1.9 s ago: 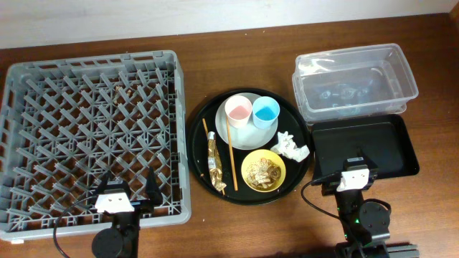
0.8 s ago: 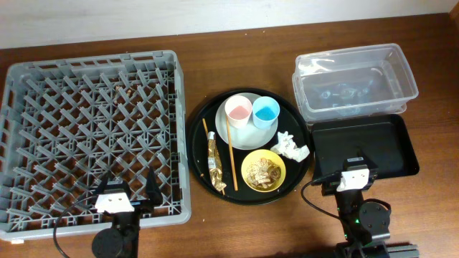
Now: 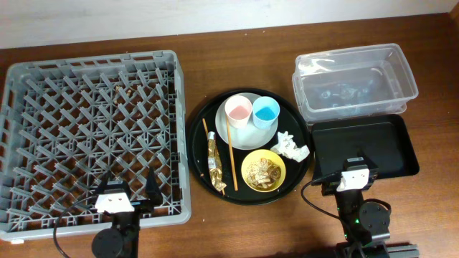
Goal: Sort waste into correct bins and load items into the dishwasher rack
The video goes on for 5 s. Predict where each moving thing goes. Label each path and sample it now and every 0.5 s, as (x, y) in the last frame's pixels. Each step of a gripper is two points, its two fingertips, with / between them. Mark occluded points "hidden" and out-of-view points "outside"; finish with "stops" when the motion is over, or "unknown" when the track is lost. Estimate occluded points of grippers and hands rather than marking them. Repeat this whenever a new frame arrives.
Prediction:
wooden chopstick: (232, 153) (232, 153) (232, 153) (232, 153) (232, 153) (232, 153) (232, 153) (232, 153) (224, 156) stops
robot's left gripper: (112, 171)/(150, 167) (105, 167)/(152, 176) (135, 131)/(171, 131) (228, 123)/(231, 124) (243, 94)/(248, 96) (241, 102)/(254, 108) (247, 118)/(252, 122) (243, 115)/(249, 119) (239, 119)/(239, 119) (239, 100)/(239, 100) (249, 126)/(249, 126)

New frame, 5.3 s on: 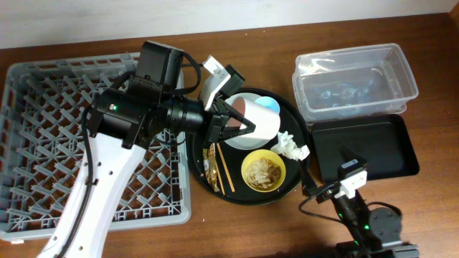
pink cup: (255, 119) (251, 110) (247, 103) (251, 108) (259, 111) (255, 103) (276, 87) (193, 75) (153, 80) (157, 86) (159, 88)
robot's left gripper: (253, 128)/(253, 128) (239, 108)/(239, 108) (236, 111)/(236, 111) (237, 115)/(237, 115) (246, 122)/(246, 122) (245, 116)/(243, 124) (195, 91)/(204, 96) (114, 136)/(139, 136) (101, 153)/(127, 152) (101, 152)/(127, 151) (109, 143)/(153, 142)
robot's right gripper: (300, 161)/(336, 143) (301, 166)/(334, 138) (280, 158)/(296, 123) (274, 145)/(271, 107) (254, 136)/(254, 104) (252, 123)/(254, 105) (279, 95)/(295, 92) (168, 75)/(183, 66) (151, 91)/(166, 82) (151, 97)/(179, 80) (274, 88)/(292, 83)

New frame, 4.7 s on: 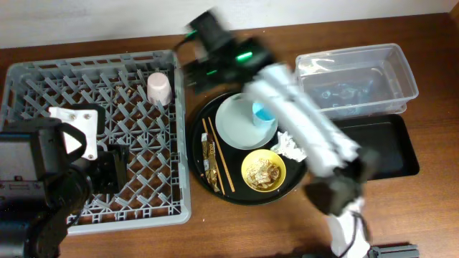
blue cup: (265, 112) (265, 112) (264, 109) (255, 94) (248, 85) (241, 79) (232, 87) (231, 86) (184, 90) hidden hidden
robot's left gripper: (102, 151)/(128, 150) (126, 137)/(166, 135) (135, 134)/(166, 132) (140, 132)/(167, 130) (183, 91)/(204, 111) (211, 79)/(212, 103) (238, 92)/(232, 118) (236, 92)/(235, 111) (166, 113)/(188, 114) (147, 118)/(170, 116) (147, 121)/(170, 119)
robot's right gripper: (193, 76)/(228, 61) (267, 107)/(279, 103) (250, 120)/(261, 114) (260, 106)/(260, 106) (253, 72)/(253, 72) (260, 85)/(260, 85) (244, 100)/(244, 100) (249, 100)/(251, 89) (299, 69)/(331, 54) (334, 64)/(379, 53) (334, 64)/(380, 53)

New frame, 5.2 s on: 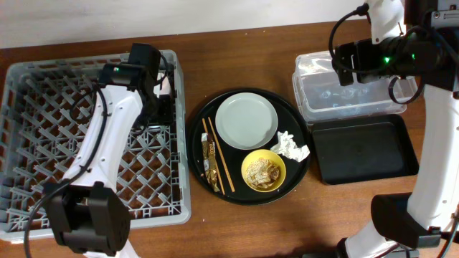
gold wrapper: (210, 162) (210, 162) (210, 162) (210, 162) (210, 162) (210, 162) (210, 162) (210, 162) (212, 164) (286, 116) (338, 82)
robot's left gripper: (146, 123)/(168, 121) (142, 124)/(172, 121) (144, 122)/(174, 118) (129, 113)/(172, 108) stops
robot's right gripper: (334, 64)/(380, 53) (334, 64)/(380, 53) (334, 64)/(380, 53) (334, 53)/(381, 41) (271, 88)/(293, 84) (214, 153)/(229, 152) (207, 166)/(221, 163) (206, 165)/(218, 162) (213, 165)/(213, 165) (289, 79)/(289, 79) (340, 67)/(350, 79)

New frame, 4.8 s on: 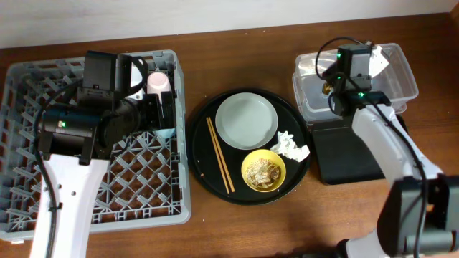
crumpled white tissue: (290, 147) (290, 147) (290, 147) (290, 147) (288, 142) hidden hidden hidden hidden (336, 90) (336, 90)
robot's right gripper: (346, 70)/(346, 70) (341, 81)/(365, 98) (295, 140)/(325, 147) (275, 147)/(302, 153) (288, 145)/(288, 145) (331, 75)/(335, 77) (309, 90)/(341, 95) (237, 162)/(249, 156) (216, 180)/(227, 173) (237, 178)/(248, 173) (249, 185)/(250, 185)

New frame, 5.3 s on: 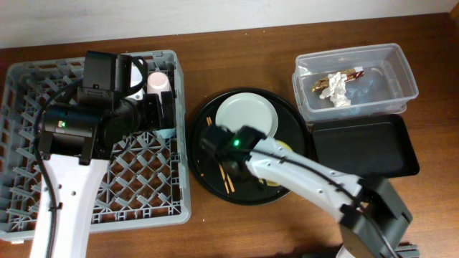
yellow bowl: (272, 163) (337, 136) (354, 133) (354, 126) (351, 130) (318, 130) (275, 156) (265, 164) stops
food scraps: hidden (339, 143) (359, 152) (353, 156) (351, 155) stops
robot's left gripper: (130, 113)/(173, 108) (130, 113)/(173, 108) (130, 113)/(173, 108) (130, 113)/(173, 108) (130, 113)/(173, 108) (130, 113)/(173, 108) (130, 113)/(173, 108) (130, 113)/(173, 108) (131, 101)/(174, 96) (204, 148)/(220, 148) (219, 156)/(228, 156)
robot's right gripper: (254, 174)/(254, 174) (336, 122)/(336, 122) (355, 128)/(355, 128) (359, 120)/(359, 120) (365, 121)/(364, 121) (313, 116)/(313, 116) (250, 167)/(251, 167) (290, 136)/(305, 135) (395, 131)/(432, 152) stops

